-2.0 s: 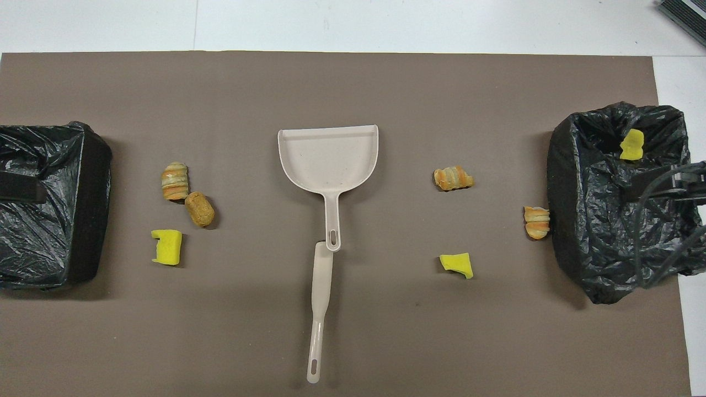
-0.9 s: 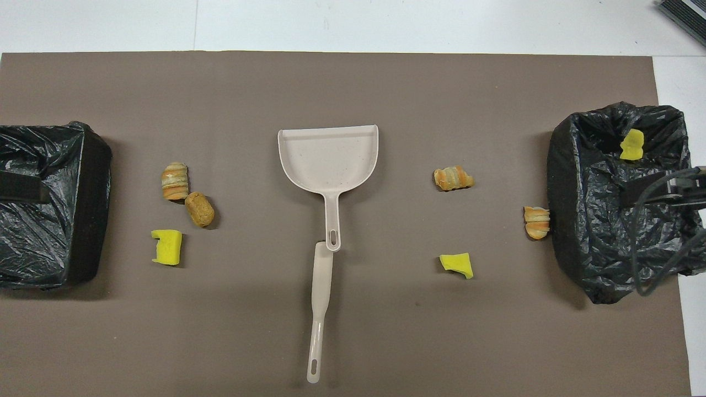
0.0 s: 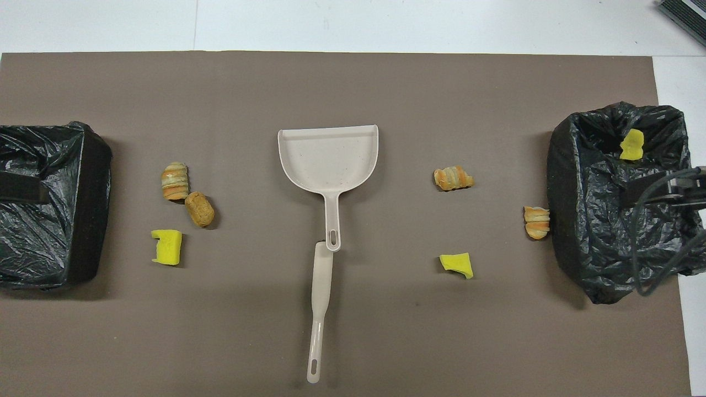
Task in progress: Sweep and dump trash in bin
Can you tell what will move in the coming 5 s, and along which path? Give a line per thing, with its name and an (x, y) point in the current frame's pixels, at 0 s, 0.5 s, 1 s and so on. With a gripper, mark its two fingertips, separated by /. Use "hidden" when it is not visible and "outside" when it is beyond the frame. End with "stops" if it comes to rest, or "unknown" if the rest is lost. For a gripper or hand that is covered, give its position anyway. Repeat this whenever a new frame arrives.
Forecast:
beige dustpan: (329, 168) (329, 168) (329, 168) (329, 168) (329, 168) (329, 168) (329, 168) (329, 168) (328, 167) (333, 156) (361, 133)
robot's left gripper: (39, 195)/outside (40, 195)/outside (41, 196)/outside (32, 195)/outside (32, 195)/outside (32, 195)/outside (33, 200)/outside (35, 203)/outside (36, 206)/outside (59, 209)/outside (176, 236)/(118, 234)
robot's right gripper: (693, 201)/(628, 200) (700, 202)/(635, 199) (633, 194)/(575, 196) (521, 180)/(472, 187) (413, 189)/(368, 191) (367, 195)/(325, 195) (356, 196)/(314, 197) (354, 205)/(317, 206) (349, 214)/(323, 215) (343, 210)/(329, 211) (390, 188)/(375, 192)

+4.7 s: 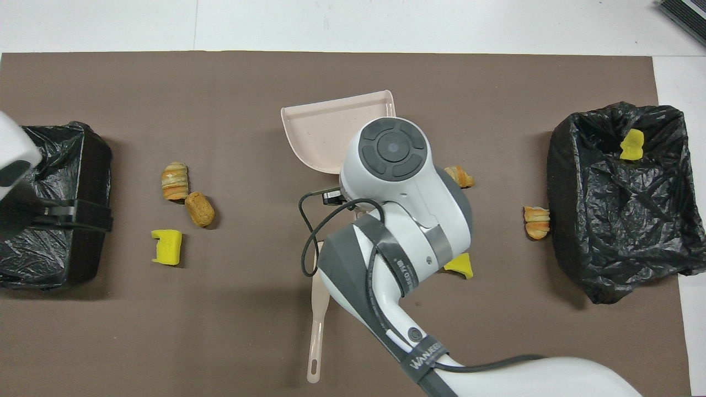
beige dustpan: (343, 140) (380, 126) (404, 132) (409, 151) (414, 170) (412, 194) (400, 220) (371, 229) (357, 232) stops
beige hand brush: (320, 309) (320, 309) (320, 309) (320, 309) (320, 309) (315, 303) (269, 276) (141, 233) (110, 247) (143, 250) (214, 251)
striped bread roll: (175, 181) (175, 181) (175, 181) (175, 181) (175, 181) (175, 181) (175, 181) (175, 181) (175, 181) (180, 178) (191, 174)
brown nugget: (200, 208) (200, 208) (200, 208) (200, 208) (200, 208) (200, 208) (200, 208) (200, 208) (200, 208) (202, 208) (247, 203)
yellow sponge block: (167, 247) hidden (167, 247) (167, 247) (167, 247) (167, 247) (167, 247) hidden (167, 247) (181, 244) (240, 248)
robot's left gripper: (100, 221)/(35, 221) (240, 266)/(186, 263) (312, 326)/(265, 319) (334, 336)/(292, 327) (336, 350)/(299, 340) (320, 341)/(308, 338) (272, 311)/(259, 311) (135, 269)/(121, 270) (102, 285)/(88, 286) (142, 285)/(129, 286) (229, 280)/(217, 281)
robot's right gripper: (362, 197)/(348, 199) (423, 177)/(409, 184) (464, 164)/(455, 175) (481, 161)/(476, 175) (484, 169)/(482, 184) (479, 190)/(478, 204) (464, 209)/(464, 224) (427, 219)/(427, 233) (412, 224)/(412, 237) stops

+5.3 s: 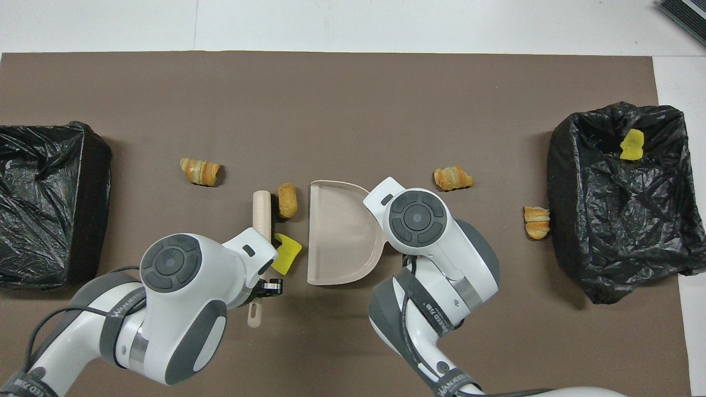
beige dustpan: (350, 232) (350, 232) (350, 232) (350, 232) (350, 232) (350, 232) (350, 232) (363, 215) (398, 197) (474, 183) (589, 184)
beige hand brush: (260, 255) (287, 250) (242, 221) (158, 178) (165, 180) (233, 216) (283, 249) (291, 244) (273, 230) (290, 263) (319, 297)
striped bread roll: (200, 171) (200, 171) (200, 171) (200, 171) (223, 181) (278, 206) (322, 220) (345, 212) (379, 199) (452, 186) (562, 187)
brown nugget: (287, 200) (308, 200) (286, 204) (280, 205) (289, 209) (313, 219) (349, 228) (378, 219) (418, 203) (493, 187) (588, 185)
yellow sponge block: (285, 254) (336, 260) (341, 260) (341, 260) (341, 260) (341, 260) (342, 261) (356, 245) (393, 228) (471, 216) (583, 217)
robot's left gripper: (267, 290)/(255, 290) (296, 286)/(284, 287) (243, 259)/(230, 258) (139, 211)/(125, 209) (150, 212)/(138, 208) (225, 246)/(214, 242) (285, 286)/(274, 283) (305, 294)/(293, 293) (271, 263)/(258, 263) (301, 305)/(288, 306) (326, 333)/(314, 333)
robot's right gripper: (409, 225)/(409, 238) (409, 225)/(409, 238) (408, 224)/(408, 238) (408, 224)/(408, 238) (408, 224)/(408, 238) (408, 224)/(408, 238) (408, 224)/(408, 238) (416, 214)/(416, 227) (457, 189)/(457, 203) (544, 161)/(547, 176) (677, 164)/(680, 180)

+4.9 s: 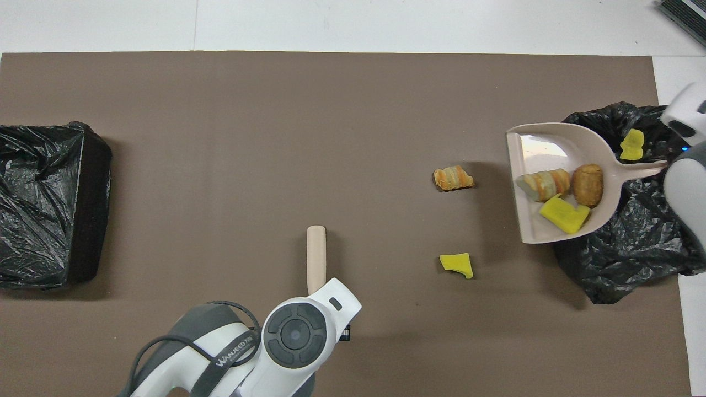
beige dustpan: (571, 180) (664, 201) (696, 212) (699, 212) (671, 202) (598, 184) (517, 172) (440, 174) (386, 173) (368, 166) (359, 163)
striped bread roll: (544, 184) (641, 201) (631, 220) (601, 229) hidden (600, 232) hidden hidden (600, 232) stops
brown nugget: (588, 185) hidden (637, 218) (635, 219) hidden hidden hidden hidden (634, 219) stops
yellow sponge block: (565, 214) (659, 232) (662, 246) (641, 246) (640, 244) (640, 244) hidden hidden (640, 244) stops
robot's left gripper: (321, 330)/(309, 330) (331, 340)/(319, 340) (332, 338)/(320, 339) (339, 331)/(308, 335) (299, 258)/(257, 270) (201, 225)/(155, 234) (122, 212)/(68, 217) (77, 199)/(11, 203) stops
robot's right gripper: (648, 161)/(651, 177) outside outside outside outside (683, 202)/(676, 217) (573, 217)/(559, 226) (464, 225)/(449, 227) (386, 216)/(372, 215) (372, 203)/(345, 202) (374, 226)/(331, 227)

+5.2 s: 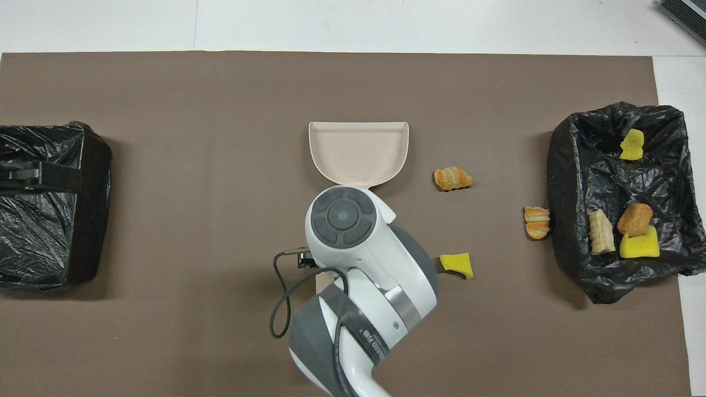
beige dustpan: (359, 163) (359, 163) (359, 163) (359, 163) (359, 163) (359, 163) (358, 163) (347, 155) (315, 155) (287, 207) (302, 226)
beige hand brush: (324, 304) (324, 304) (324, 304) (344, 317) (402, 310) (460, 298) hidden (531, 272) (497, 261) (511, 244) (507, 222)
striped croissant piece: (536, 222) (536, 222) (536, 222) (536, 222) (536, 222) (536, 222) hidden (527, 220) (485, 212) (477, 210) (475, 209)
robot's left gripper: (77, 186)/(10, 189) (156, 157)/(98, 154) (252, 153)/(200, 150) (328, 167)/(282, 167) (353, 183)/(308, 182) (373, 210)/(332, 207) (363, 209)/(340, 207) (343, 202)/(330, 199) (258, 190)/(247, 179) (224, 230)/(220, 216) (244, 246)/(240, 232)
robot's right gripper: (365, 258)/(320, 260) (347, 317)/(309, 320) (340, 331)/(318, 331) (343, 344)/(332, 344) (394, 345)/(382, 342) (473, 316)/(460, 312) (539, 291)/(526, 287) (531, 296)/(519, 293) (493, 286)/(481, 285) (522, 266)/(510, 266) (516, 241)/(505, 242)

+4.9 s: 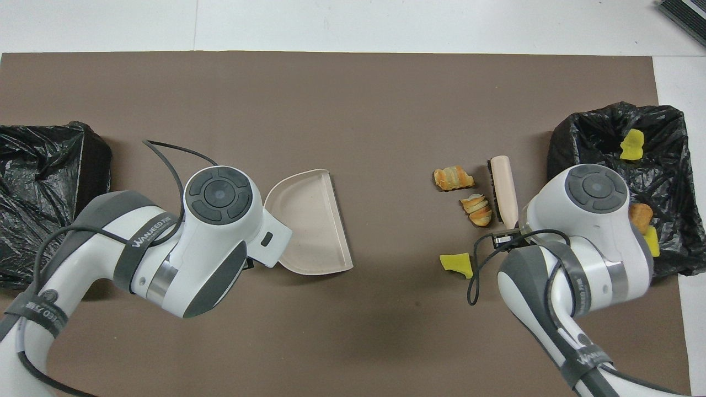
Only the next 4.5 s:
beige hand brush: (512, 224) (473, 221) (414, 231) (359, 243) (352, 252) (412, 265) hidden hidden (439, 273) (385, 253)
small croissant: (453, 178) (434, 179) (383, 182) (343, 186) (335, 186) (348, 188) stops
striped croissant piece: (477, 210) (450, 212) (393, 221) (339, 234) (309, 245) stops
yellow sponge scrap: (457, 265) (457, 265) hidden hidden hidden hidden hidden (453, 261) (428, 246) (372, 240)
robot's right gripper: (521, 245)/(509, 246) (485, 238)/(475, 240) (426, 252)/(416, 254) (369, 268)/(359, 270) (362, 277)/(351, 280) (423, 282)/(411, 282) (471, 315)/(459, 311) (476, 344)/(465, 338) (435, 300)/(424, 294) (382, 272)/(371, 269)

